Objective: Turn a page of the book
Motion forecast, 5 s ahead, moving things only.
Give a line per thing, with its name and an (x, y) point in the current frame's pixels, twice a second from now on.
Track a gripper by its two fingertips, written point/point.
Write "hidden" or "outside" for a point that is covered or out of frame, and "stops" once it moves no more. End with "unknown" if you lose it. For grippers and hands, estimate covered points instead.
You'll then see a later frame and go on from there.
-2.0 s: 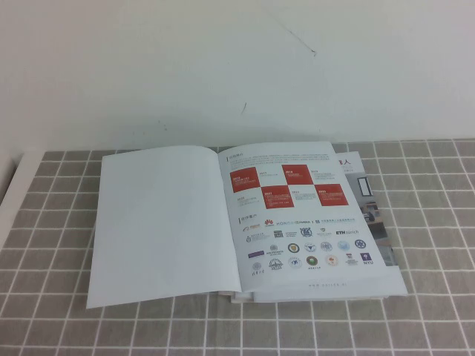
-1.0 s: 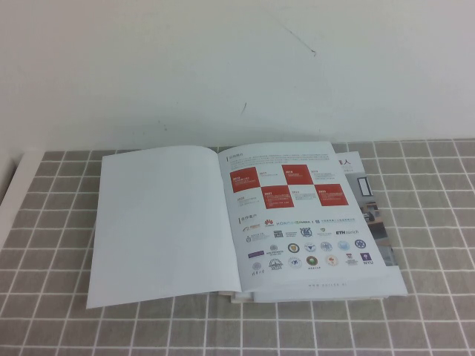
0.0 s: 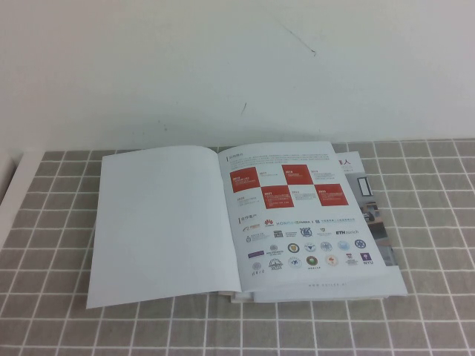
robot's left gripper: outside outside (0, 133)/(0, 133) (91, 176)/(91, 176) (148, 221)/(148, 221) (158, 227)/(158, 227) (163, 235)/(163, 235) (168, 269)/(168, 269) (170, 269)/(170, 269) (227, 204)/(227, 204) (302, 229)/(302, 231)
robot's right gripper: outside outside outside outside outside (412, 186)/(412, 186) (376, 197)/(380, 196) (355, 219)/(371, 217) (356, 224)/(372, 222) (357, 214)/(373, 212) (357, 210)/(374, 209)

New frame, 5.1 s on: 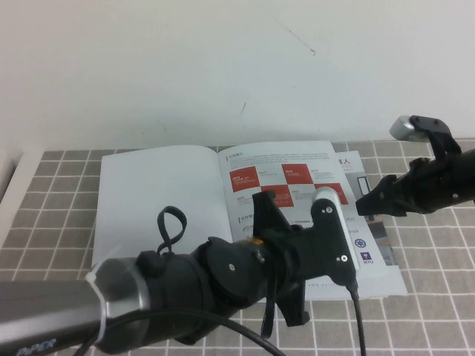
open white book: (234, 222) (234, 222) (234, 222) (234, 222) (234, 221) (234, 221) (234, 221) (232, 215) (227, 206) (226, 204) (225, 203)
robot's left gripper: (309, 237)/(312, 242) (289, 244)/(299, 274) (283, 251)/(290, 280) (282, 249)/(288, 277) (282, 250)/(289, 278) (293, 253)/(300, 282) (293, 249)/(297, 278) (288, 239)/(294, 267) (276, 224)/(284, 251) (277, 219)/(286, 246) (280, 215)/(289, 242)
robot's right gripper: (357, 210)/(373, 209) (357, 209)/(373, 208) (356, 208)/(373, 207) (356, 208)/(373, 207) (356, 208)/(373, 207) (356, 207)/(373, 207) (356, 208)/(372, 208) (355, 209)/(372, 208) (361, 208)/(377, 209) (356, 195)/(371, 202) (344, 209)/(356, 221)

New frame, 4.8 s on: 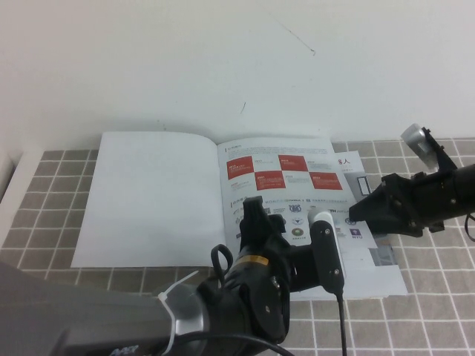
open white book: (224, 202) (226, 205) (225, 204) (222, 202) (215, 198) (215, 198) (214, 198) (211, 198) (207, 199) (214, 202) (226, 207)
robot's left gripper: (278, 216)/(287, 243) (279, 215)/(288, 242) (302, 216)/(312, 245) (313, 268)/(325, 305) (323, 331)/outside (307, 269)/(307, 270) (295, 232)/(295, 232) (292, 227)/(292, 228) (291, 226)/(291, 226) (232, 192)/(232, 192) (167, 213)/(167, 213)
robot's right gripper: (349, 216)/(363, 226) (336, 192)/(345, 205) (336, 192)/(344, 203) (329, 170)/(334, 182) (303, 171)/(307, 183) (303, 170)/(307, 180) (303, 169)/(307, 178) (381, 136)/(383, 136) (322, 242)/(322, 242) (328, 252)/(328, 252) (326, 249)/(326, 249)

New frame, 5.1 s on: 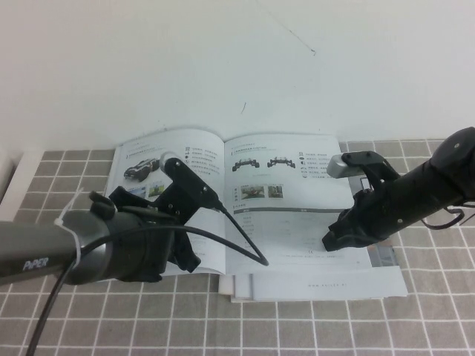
robot's left gripper: (165, 220)/(165, 220) (176, 232)/(176, 232) (131, 96)/(131, 96) (219, 259)/(219, 259) (145, 300)/(145, 300) (76, 293)/(76, 293) (44, 265)/(44, 265) outside outside outside outside
robot's right gripper: (327, 246)/(327, 246) (353, 135)/(353, 135) outside outside outside outside stops

